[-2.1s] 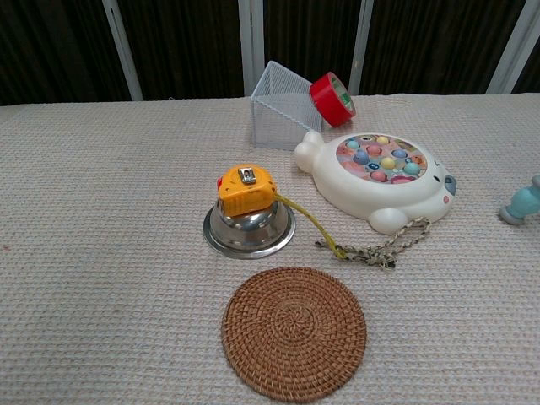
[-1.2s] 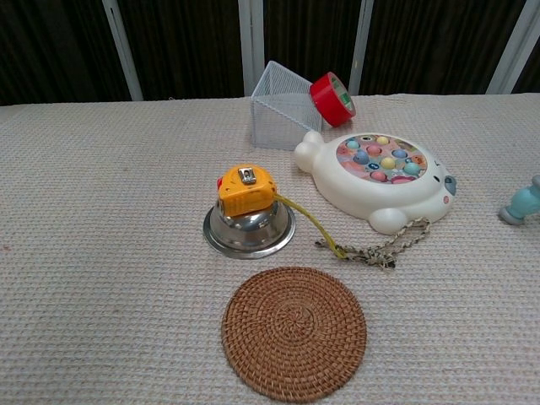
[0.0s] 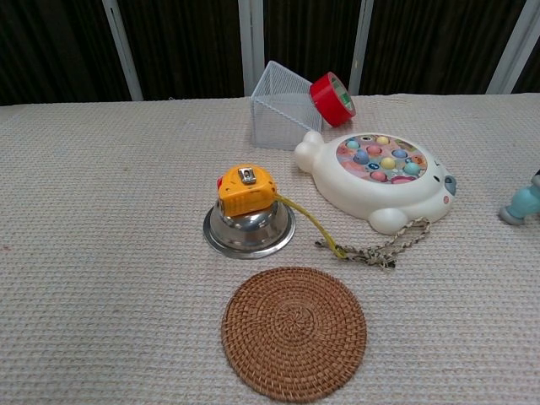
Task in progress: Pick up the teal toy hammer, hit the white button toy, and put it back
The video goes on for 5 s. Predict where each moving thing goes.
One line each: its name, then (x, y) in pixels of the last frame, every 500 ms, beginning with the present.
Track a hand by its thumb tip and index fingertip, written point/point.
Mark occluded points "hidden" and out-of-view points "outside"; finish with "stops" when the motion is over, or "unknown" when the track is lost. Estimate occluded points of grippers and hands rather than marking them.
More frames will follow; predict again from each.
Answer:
teal toy hammer: (533, 201) (533, 201) (533, 201) (534, 201) (536, 204) (536, 205) (536, 205) (538, 206) (538, 165) (509, 123) (463, 116)
right robot hand: outside outside outside outside outside outside outside outside outside (509, 121)/(499, 137) (468, 122)/(465, 135)

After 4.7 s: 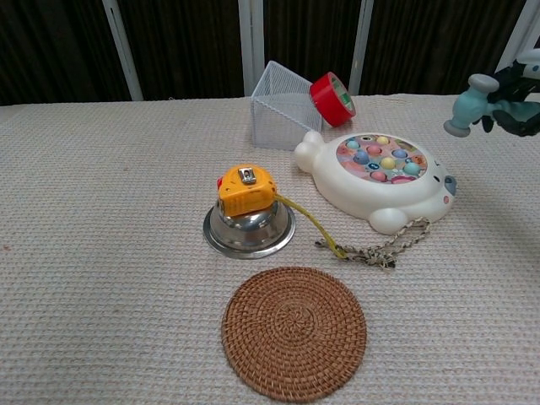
teal toy hammer: (489, 107) (446, 121) (437, 136) (422, 140) (407, 138) (422, 120) (475, 139) (508, 168) (525, 186) (531, 192) (534, 196)
right robot hand: (494, 115)/(488, 129) (451, 127)/(451, 138) (442, 139)/(443, 149) (428, 142)/(430, 151) (413, 141)/(417, 150) (428, 125)/(431, 135) (481, 144)/(482, 155) (515, 173)/(515, 184) (532, 194)/(526, 202) (535, 204)/(525, 202) (538, 207)/(523, 197)

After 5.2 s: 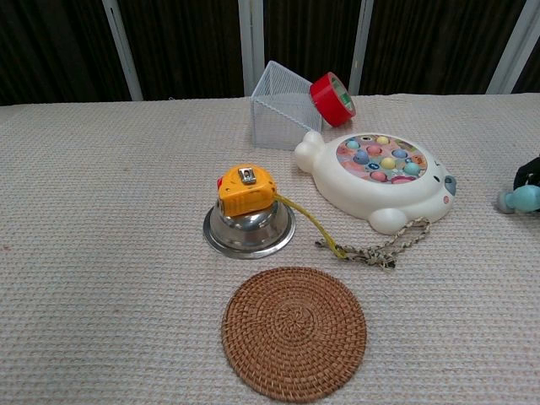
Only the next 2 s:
teal toy hammer: (535, 197) (529, 187) stops
right robot hand: (538, 207)/(520, 194) (534, 194)/(514, 184) (530, 193)/(501, 166) (531, 192)/(489, 147) outside

